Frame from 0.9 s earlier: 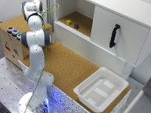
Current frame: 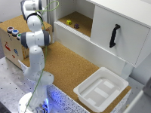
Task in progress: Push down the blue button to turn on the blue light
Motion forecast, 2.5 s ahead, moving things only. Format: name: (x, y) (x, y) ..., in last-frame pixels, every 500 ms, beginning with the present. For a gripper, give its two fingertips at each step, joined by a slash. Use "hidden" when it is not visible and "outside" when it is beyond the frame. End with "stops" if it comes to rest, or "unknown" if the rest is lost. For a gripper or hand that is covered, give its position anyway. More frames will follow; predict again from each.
gripper: (42, 22)/(36, 19) (42, 20)/(34, 18) (34, 17)/(25, 18) (24, 19)/(15, 20) (17, 21)/(11, 23) (15, 25)/(13, 26)

